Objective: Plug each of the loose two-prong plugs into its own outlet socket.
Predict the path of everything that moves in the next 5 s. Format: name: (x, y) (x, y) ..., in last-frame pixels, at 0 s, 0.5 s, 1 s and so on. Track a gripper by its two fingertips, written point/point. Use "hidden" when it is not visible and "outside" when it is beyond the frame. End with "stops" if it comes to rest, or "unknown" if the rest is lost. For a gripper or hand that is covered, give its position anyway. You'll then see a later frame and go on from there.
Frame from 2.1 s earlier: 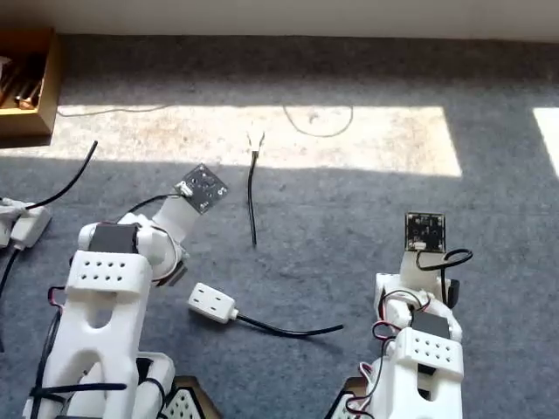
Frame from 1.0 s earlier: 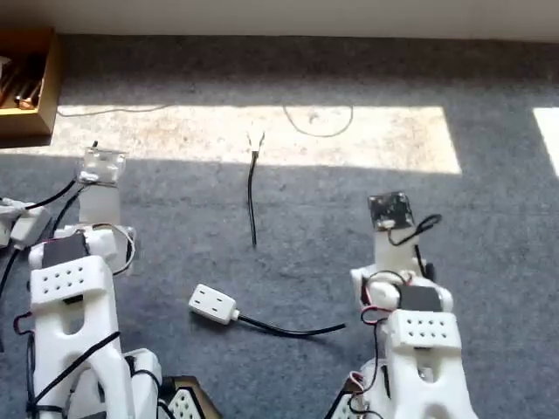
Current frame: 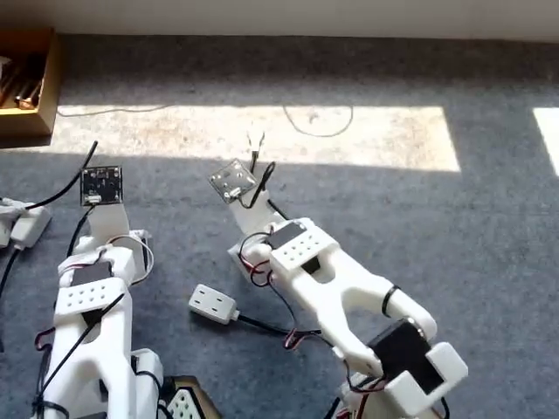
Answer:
white two-prong plug with black cord: (252, 177) (255, 176) (277, 202) (305, 234) (333, 267) (339, 273) stops
left gripper: (123, 264)/(134, 264) (131, 266)/(142, 266) (133, 267)/(144, 267) (133, 267)/(145, 267) (134, 268)/(145, 268) (135, 268)/(147, 269) (136, 268)/(148, 269) (137, 268)/(149, 269) stops
right gripper: (256, 260)/(286, 234) (263, 241)/(278, 230) (305, 266)/(319, 253) (356, 301)/(372, 282) (406, 336)/(425, 312) (361, 305)/(385, 275) (319, 274)/(346, 246) (314, 261)/(340, 239) (304, 254)/(333, 236) (290, 246)/(323, 232) (292, 245)/(319, 232)

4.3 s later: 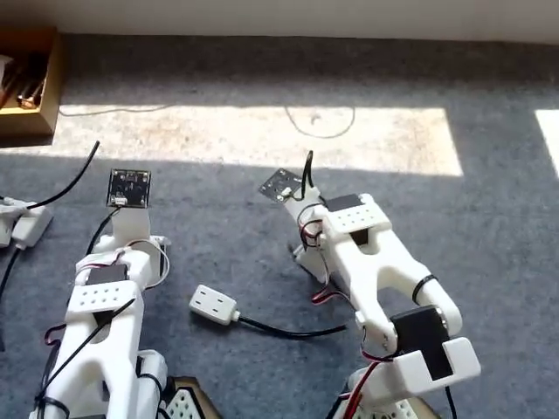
white two-prong plug with black cord: (336, 273) (335, 273) (334, 273) (333, 272) (324, 264) (309, 270) (287, 296) (273, 301) (262, 288) (256, 280) (257, 279)
left gripper: (139, 268)/(152, 269) (140, 269)/(153, 270) (141, 269)/(153, 271) (141, 270)/(154, 271) (140, 262)/(153, 264) (120, 211)/(150, 216) (139, 192)/(199, 204) (169, 213)/(233, 231) (178, 232)/(229, 251) (175, 240)/(218, 255) (171, 237)/(215, 251)
right gripper: (290, 247)/(325, 232) (291, 245)/(321, 232) (292, 244)/(316, 232) (293, 242)/(312, 232) (287, 233)/(303, 221) (280, 243)/(293, 232) (261, 273)/(274, 262) (249, 282)/(262, 270) (241, 273)/(254, 261) (235, 263)/(248, 251) (236, 263)/(249, 250)

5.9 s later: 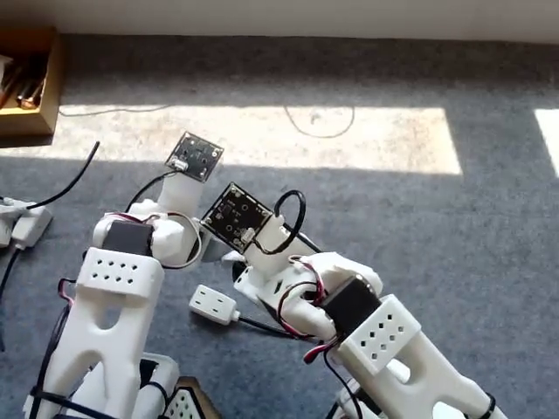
white two-prong plug with black cord: (257, 284) (269, 282) hidden (238, 246) (235, 254) (231, 262) (229, 265) (232, 267) (238, 270) (251, 276) (251, 276)
left gripper: (177, 244)/(223, 258) (126, 243)/(174, 242) (91, 264)/(139, 247) (84, 274)/(131, 253) (85, 276)/(132, 254) (87, 274)/(134, 253) stops
right gripper: (234, 265)/(247, 253) (249, 291)/(258, 278) (227, 288)/(230, 273) (219, 280)/(220, 264) (217, 286)/(216, 270) (214, 296)/(212, 280) (212, 298)/(211, 282) (214, 299)/(212, 283) (217, 300)/(214, 285) stops

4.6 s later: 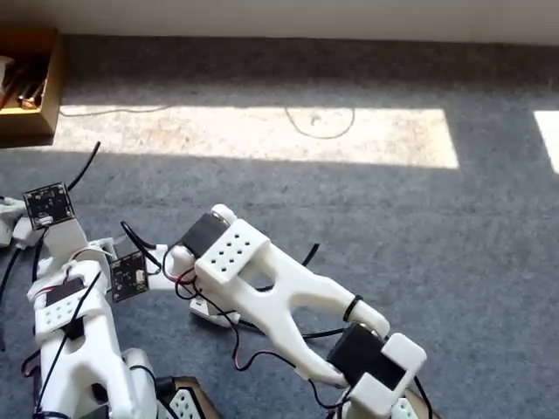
white two-prong plug with black cord: (253, 278) (250, 275) (238, 273) (225, 271) (213, 269) (229, 271) (245, 273) (251, 262) (258, 250) (264, 241) (263, 238)
white outlet socket with black cord: (238, 317) (238, 319) (234, 319) (231, 319) (227, 319) (232, 316) (238, 314) (241, 311) (245, 307) (248, 304) (247, 301)
left gripper: (90, 272)/(136, 253) (90, 272)/(136, 253) (90, 272)/(136, 253) (90, 272)/(136, 253) (90, 272)/(136, 253) (92, 272)/(138, 253) (93, 271)/(140, 253) (127, 269)/(160, 273) (160, 266)/(180, 294) (194, 265)/(201, 309) (215, 271)/(215, 302)
right gripper: (220, 301)/(217, 285) (219, 301)/(216, 285) (213, 300)/(211, 284) (207, 299)/(206, 283) (201, 299)/(202, 281) (210, 299)/(212, 276) (220, 299)/(223, 271) (291, 304)/(323, 284) (362, 310)/(423, 297) (418, 314)/(503, 309) (415, 313)/(502, 313)

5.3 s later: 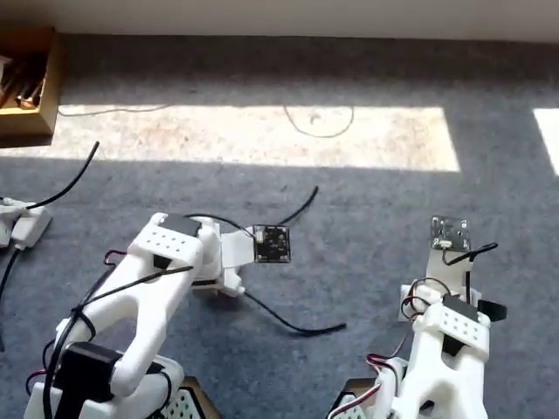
white two-prong plug with black cord: (262, 234) (145, 175) (42, 218) (39, 230) stops
white outlet socket with black cord: (245, 296) (77, 229) hidden (2, 275) stops
left gripper: (218, 273)/(215, 293) (73, 212)/(87, 229) outside outside outside (101, 256)/(116, 259) (128, 264)/(140, 267) (158, 274)/(168, 277) (181, 282)/(190, 285) stops
right gripper: (415, 313)/(502, 313) (415, 313)/(502, 313) (415, 313)/(502, 313) (414, 313)/(502, 313) (409, 307)/(487, 305) (394, 281)/(426, 279) (380, 262)/(392, 261) (374, 271)/(385, 271) (371, 280)/(382, 279) (370, 291)/(380, 289) (369, 292)/(380, 291)

